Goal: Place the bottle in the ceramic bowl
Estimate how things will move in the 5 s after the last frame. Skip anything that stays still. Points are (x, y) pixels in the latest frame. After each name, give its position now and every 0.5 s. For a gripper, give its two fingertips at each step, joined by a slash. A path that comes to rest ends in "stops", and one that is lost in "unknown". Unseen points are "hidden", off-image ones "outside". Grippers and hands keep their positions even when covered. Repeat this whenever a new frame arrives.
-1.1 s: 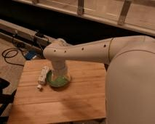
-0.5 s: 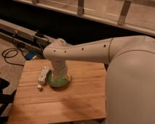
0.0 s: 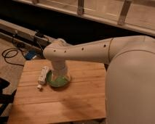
robot's right gripper: (54, 81)/(69, 79) (54, 81)/(69, 79) (54, 81)/(69, 79) (50, 73)/(65, 71) (38, 67)/(52, 65) (38, 67)/(52, 64) (38, 70)/(51, 67) (37, 70)/(50, 68) (33, 70)/(46, 67) (34, 71)/(47, 67) (36, 71)/(48, 67)

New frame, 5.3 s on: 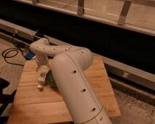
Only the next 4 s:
white plastic bottle: (43, 77) (42, 77) (42, 78) (42, 77) (42, 72) (46, 67) (53, 71) (58, 73) (58, 73)
robot's right gripper: (37, 72)/(49, 68) (37, 74)/(49, 71) (36, 75)/(46, 72) (39, 74)/(41, 73) (40, 67)/(41, 67) (44, 61)/(45, 61) (55, 64)/(56, 64) (54, 67)/(60, 66) (50, 67)/(64, 65)

